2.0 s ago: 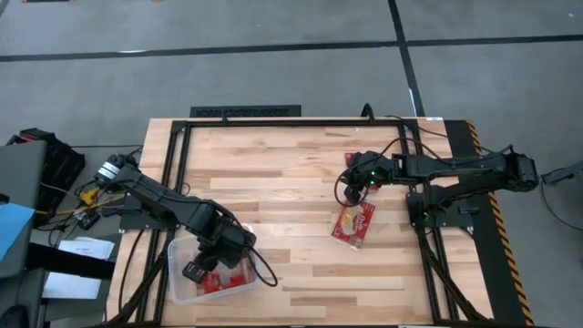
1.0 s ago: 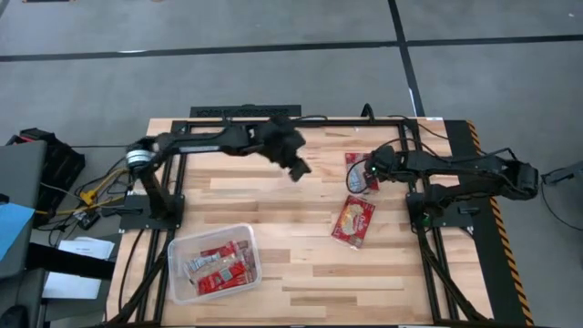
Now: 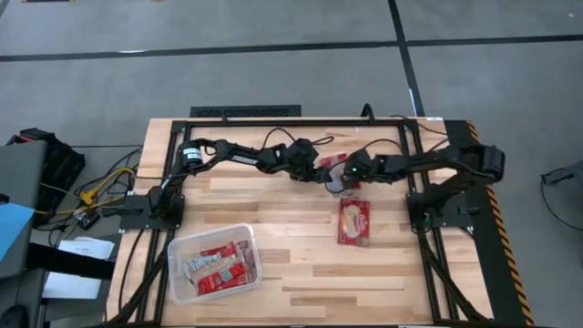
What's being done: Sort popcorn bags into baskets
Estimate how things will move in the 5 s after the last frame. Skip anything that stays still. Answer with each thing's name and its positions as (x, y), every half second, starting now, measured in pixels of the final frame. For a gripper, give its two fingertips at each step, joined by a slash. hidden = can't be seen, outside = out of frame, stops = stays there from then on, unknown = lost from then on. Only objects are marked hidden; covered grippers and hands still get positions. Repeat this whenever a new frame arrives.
red popcorn bag with white label: (340, 176) (332, 177) (334, 179) (336, 179) (335, 173) (330, 170) (332, 173) (306, 190) (263, 221) (219, 252) (215, 263)
robot's left gripper: (322, 179)/(332, 180) (321, 179)/(331, 180) (324, 178)/(326, 179) (324, 181)/(325, 181) (314, 184)/(326, 185) (318, 182)/(328, 182) (326, 183)/(327, 183) (299, 196)/(299, 197) (223, 236)/(223, 236) (198, 263)/(199, 264) (203, 273)/(203, 274)
robot's right gripper: (352, 175)/(357, 173) (339, 178)/(344, 174) (346, 173)/(351, 170) (350, 190)/(354, 187) (349, 192)/(353, 189) (336, 193)/(340, 189) (349, 188)/(353, 184) (365, 178)/(368, 174) (363, 180)/(367, 175) stops

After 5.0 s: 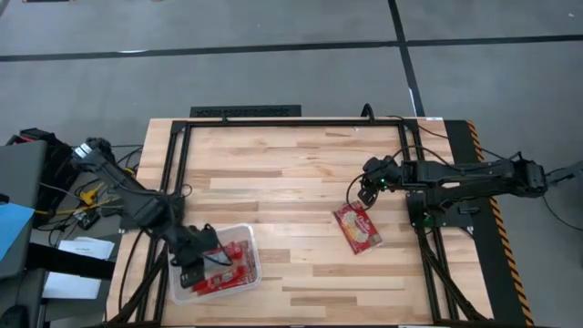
red popcorn bag with white label: (215, 263) (220, 269) (220, 270) (218, 268) (218, 269) (219, 274) (220, 274) (221, 275) (224, 278) stops
clear plastic bin: (214, 264) (214, 264) (214, 263) (214, 261) (216, 261) (218, 266) (219, 267) (219, 268) (220, 272) stops
robot's left gripper: (203, 273)/(203, 274) (205, 270)/(206, 275) (206, 241)/(207, 244) (221, 246)/(221, 246) (232, 251)/(232, 251) (241, 253)/(241, 253) (218, 252)/(218, 252) (205, 248)/(205, 248) (210, 267)/(210, 267) (220, 269)/(220, 269) (207, 271)/(207, 271)

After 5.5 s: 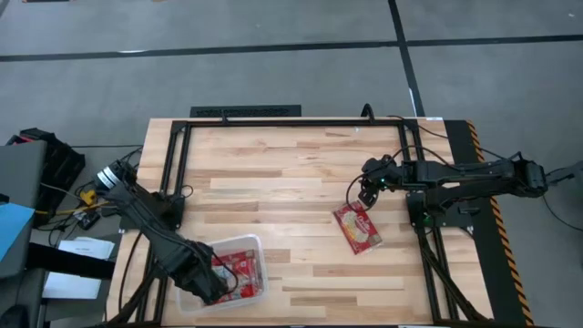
red popcorn bag with white label: (226, 280) (228, 280) (237, 282) (236, 282) (238, 281) (242, 281) (242, 282) (245, 284) (250, 286) stops
clear plastic bin: (220, 274) (222, 275) (228, 279) (228, 279) (230, 279) (233, 277) (233, 277) (235, 278) (241, 282) stops
robot's left gripper: (192, 287)/(192, 287) (199, 292)/(199, 292) (210, 296)/(210, 296) (202, 295)/(202, 295) (209, 298)/(209, 298) (208, 284)/(208, 284) (200, 278)/(200, 278) (205, 282)/(205, 282) (212, 270)/(212, 270) (239, 220)/(239, 220) (312, 183)/(317, 188)
robot's right gripper: (359, 182)/(362, 177) (359, 182)/(362, 177) (359, 182)/(362, 177) (359, 182)/(362, 177) (359, 182)/(363, 177) (359, 182)/(362, 177) (360, 182)/(363, 177) (360, 182)/(363, 177) (359, 182)/(362, 177) (363, 188)/(367, 185) (378, 213)/(383, 210)

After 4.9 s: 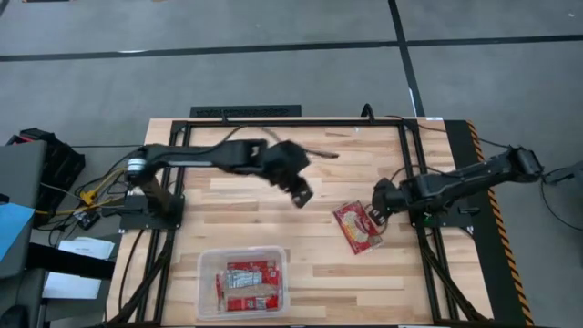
red and yellow popcorn bag: (357, 228) (357, 228) (354, 225) (347, 221) (330, 213) (307, 203) (272, 232) (246, 260) (252, 280) (252, 281) (251, 286)
robot's left gripper: (305, 183)/(309, 187) (333, 203)/(339, 208) (333, 212)/(339, 216) (332, 212)/(338, 216) (342, 209)/(342, 209) (304, 198)/(304, 198) (251, 228)/(251, 229) (234, 256)/(235, 256) (247, 284)/(248, 284) (252, 281)/(254, 282) (232, 298)/(243, 302)
robot's right gripper: (377, 209)/(382, 205) (376, 229)/(380, 225) (372, 232)/(376, 228) (357, 222)/(361, 217) (363, 215)/(367, 210) (370, 201)/(372, 196) stops

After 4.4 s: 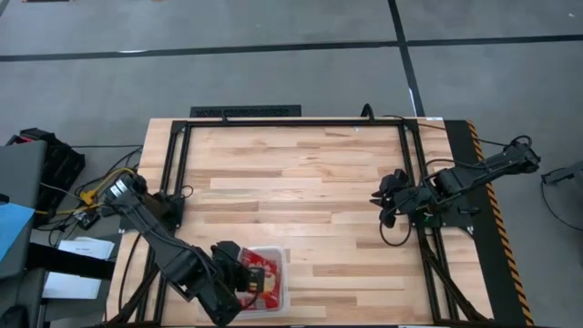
red and yellow popcorn bag: (252, 280) (251, 285) (248, 291) stops
robot's left gripper: (251, 278)/(252, 278) (237, 295)/(247, 298) (227, 271)/(233, 273) (254, 203)/(254, 203) (220, 151)/(220, 151) (208, 163)/(208, 163) (204, 172)/(204, 172) (203, 174)/(203, 174) (204, 178)/(204, 178) (218, 189)/(218, 189) (225, 196)/(225, 196)
robot's right gripper: (370, 201)/(373, 195) (371, 201)/(373, 195) (371, 201)/(373, 195) (359, 191)/(360, 184) (381, 151)/(381, 144) (379, 140)/(379, 135) (371, 141)/(369, 140) (371, 154)/(369, 150) (391, 160)/(390, 154) (369, 173)/(369, 169) (367, 173)/(368, 168)

